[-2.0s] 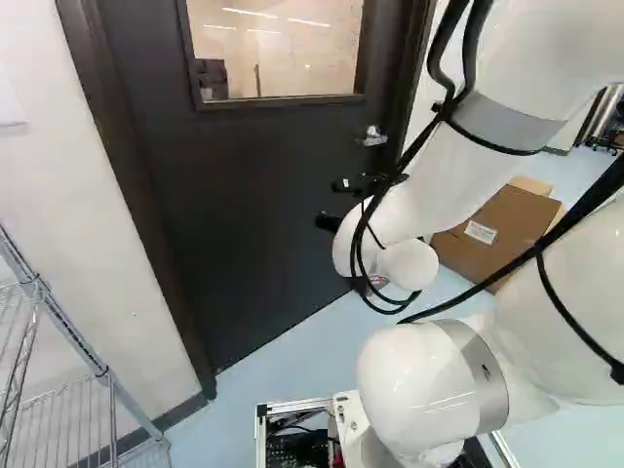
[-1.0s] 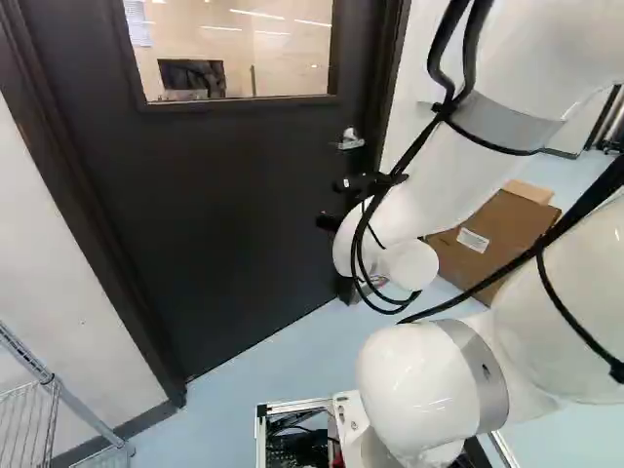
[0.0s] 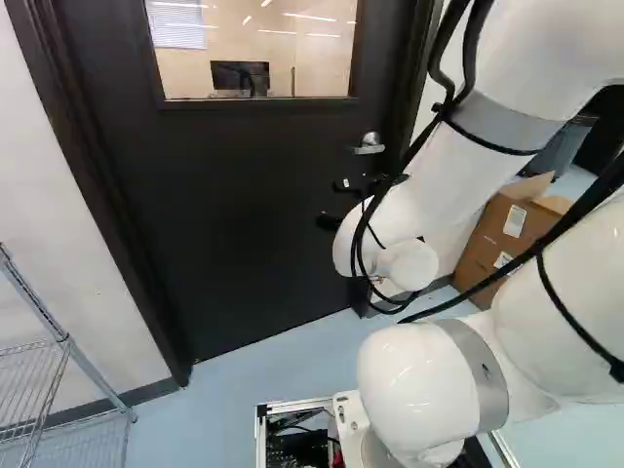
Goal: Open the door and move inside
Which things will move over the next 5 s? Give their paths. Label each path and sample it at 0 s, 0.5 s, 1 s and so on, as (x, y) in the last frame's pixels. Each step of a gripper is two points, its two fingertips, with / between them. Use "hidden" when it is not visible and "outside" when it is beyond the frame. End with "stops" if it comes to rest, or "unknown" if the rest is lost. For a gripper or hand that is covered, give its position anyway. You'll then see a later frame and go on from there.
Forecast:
robot's right gripper: (324, 216)/(366, 215) (324, 216)/(366, 214) (324, 202)/(366, 201) (323, 187)/(365, 186) (323, 172)/(364, 172) (322, 158)/(363, 158) (322, 144)/(363, 144) (320, 139)/(360, 140) (319, 146)/(358, 147) (319, 155)/(356, 156) (325, 163)/(360, 164)

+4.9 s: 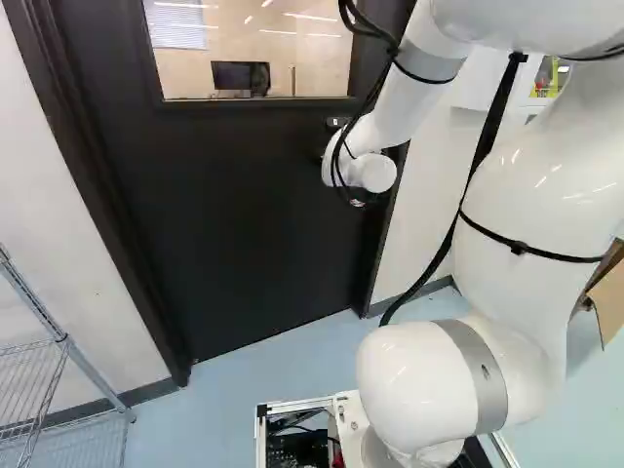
black door with window: (246, 167) (249, 165) (248, 164) (247, 162) (245, 161) (242, 159) (238, 156) (232, 154) (226, 152) (221, 150) (216, 148)
robot's right gripper: (323, 162)/(359, 163) (327, 170)/(361, 171) (327, 172)/(361, 173) (326, 167)/(360, 171) (322, 163)/(354, 170) (312, 159)/(343, 165) (302, 156)/(333, 161) (293, 152)/(323, 158) (277, 154)/(307, 155) (258, 163)/(287, 159) (257, 164)/(286, 160)

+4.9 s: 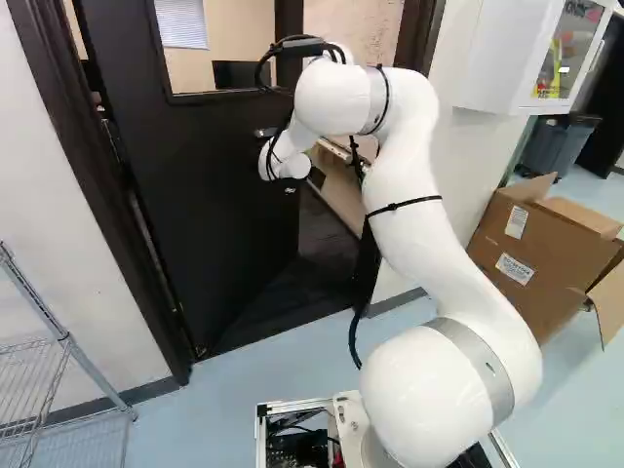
black door with window: (216, 148) (216, 148) (215, 147) (215, 147) (215, 147) (215, 147) (215, 147) (215, 147) (219, 147) (230, 149) (244, 150)
robot's right gripper: (257, 163)/(286, 159) (260, 167)/(290, 163) (265, 172)/(296, 167) (271, 177)/(303, 172) (277, 182)/(311, 177) (286, 185)/(321, 181) (297, 188)/(334, 186) stops

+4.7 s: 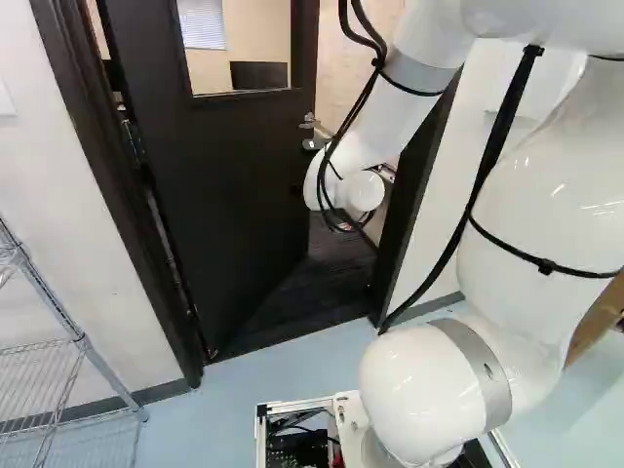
black door with window: (234, 149) (251, 150) (254, 152) (257, 154) (261, 156) (263, 158) (266, 159) (269, 160) (269, 160) (264, 159) (252, 157)
robot's right gripper: (299, 189)/(336, 187) (299, 189)/(336, 187) (299, 189)/(336, 187) (299, 189)/(336, 187) (299, 189)/(336, 187) (299, 189)/(336, 187) (299, 189)/(336, 187) (299, 189)/(336, 187) (296, 188)/(332, 185) (284, 184)/(319, 180) (274, 179)/(309, 177)

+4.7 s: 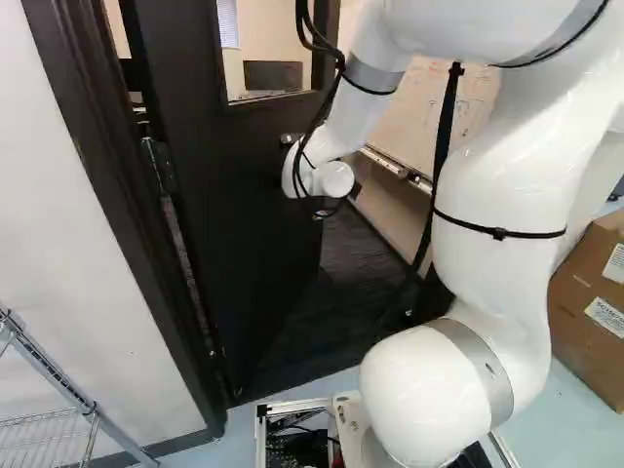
black door with window: (258, 158) (247, 156) (236, 154) (223, 152) (213, 151) (202, 150) (189, 149) (174, 149) (166, 149) stops
robot's right gripper: (280, 182)/(315, 179) (270, 177)/(304, 175) (257, 174)/(291, 172) (245, 172)/(279, 170) (234, 172)/(268, 169) (222, 174)/(257, 168) (211, 175)/(246, 168) (210, 175)/(245, 168) (213, 175)/(248, 168) (227, 174)/(261, 168) (243, 173)/(277, 169)

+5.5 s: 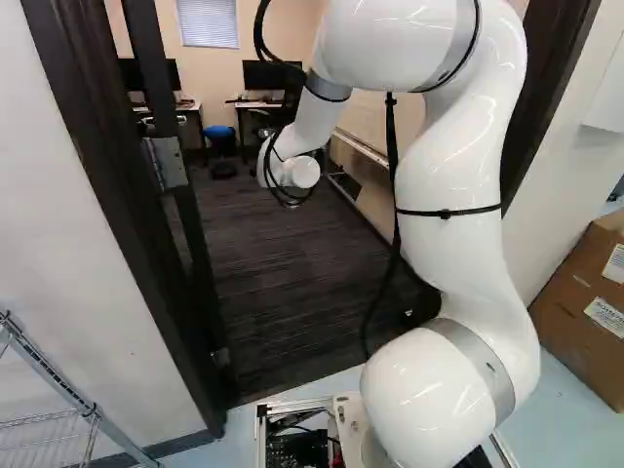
robot's right gripper: (259, 172)/(293, 171) (275, 172)/(308, 173) (279, 173)/(312, 173) (284, 174)/(318, 175) (294, 179)/(330, 179) (307, 190)/(345, 189) (317, 202)/(357, 202) (322, 212)/(364, 211) stops

